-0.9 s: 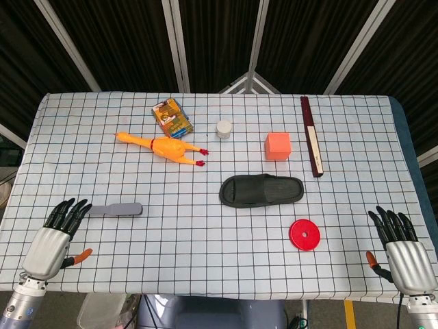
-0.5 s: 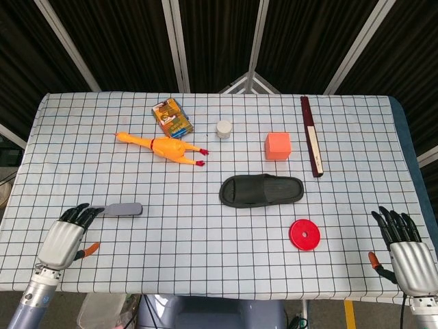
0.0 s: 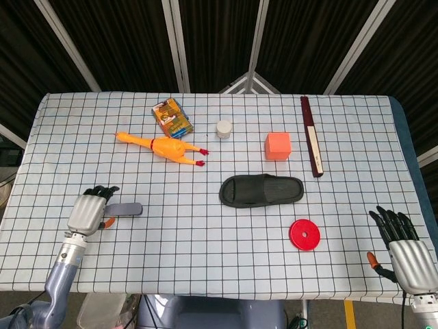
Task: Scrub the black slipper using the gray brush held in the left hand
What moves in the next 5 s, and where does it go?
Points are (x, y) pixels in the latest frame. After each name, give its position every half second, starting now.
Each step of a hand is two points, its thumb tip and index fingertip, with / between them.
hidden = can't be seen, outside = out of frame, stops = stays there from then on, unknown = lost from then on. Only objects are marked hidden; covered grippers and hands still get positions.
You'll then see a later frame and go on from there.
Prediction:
gray brush: (109, 210) (109, 210) (109, 210) (109, 210) (109, 211) (110, 212) (121, 203) (157, 190) (195, 183) (204, 181) (217, 184)
left robot hand: (114, 219)/(119, 188) (127, 217)/(131, 193) (129, 217)/(133, 195) (130, 217)/(134, 197) (131, 217)/(135, 199) (133, 216)/(136, 201) (143, 208)/(145, 194) (179, 198)/(182, 184) (216, 193)/(221, 179) (226, 190)/(230, 176) (237, 194)/(243, 179)
right robot hand: (368, 252)/(370, 211) (371, 250)/(373, 209) (372, 250)/(374, 209) (372, 249)/(374, 208) (371, 249)/(374, 208) (372, 249)/(374, 208) (366, 246)/(367, 206) (339, 231)/(334, 199) (298, 220)/(283, 198) (281, 221)/(266, 201) (277, 221)/(262, 201)

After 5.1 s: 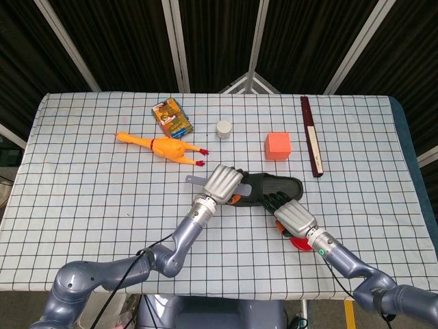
gray brush: (220, 185) (228, 184) (227, 184) (209, 179) (225, 184) (230, 185) (214, 184) (205, 187) (194, 199) (180, 212) (163, 221)
black slipper: (261, 190) (261, 190) (261, 190) (261, 192) (267, 195) (273, 197) (274, 200) (279, 204) (290, 212) (295, 215) (295, 215)
left robot hand: (240, 195)/(246, 180) (248, 196)/(254, 180) (247, 195)/(254, 180) (229, 190)/(236, 176) (244, 195)/(252, 181) (249, 198)/(256, 183) (234, 195)/(240, 181) (225, 199)/(232, 186) (214, 211)/(220, 198) (200, 225)/(206, 211) (183, 233)/(191, 219)
right robot hand: (276, 221)/(262, 201) (275, 222)/(261, 202) (275, 224)/(260, 204) (274, 226)/(259, 206) (276, 225)/(262, 206) (276, 226)/(264, 207) (277, 229)/(265, 208) (289, 240)/(270, 209) (302, 256)/(281, 218) (320, 258)/(299, 214) (341, 252)/(336, 203)

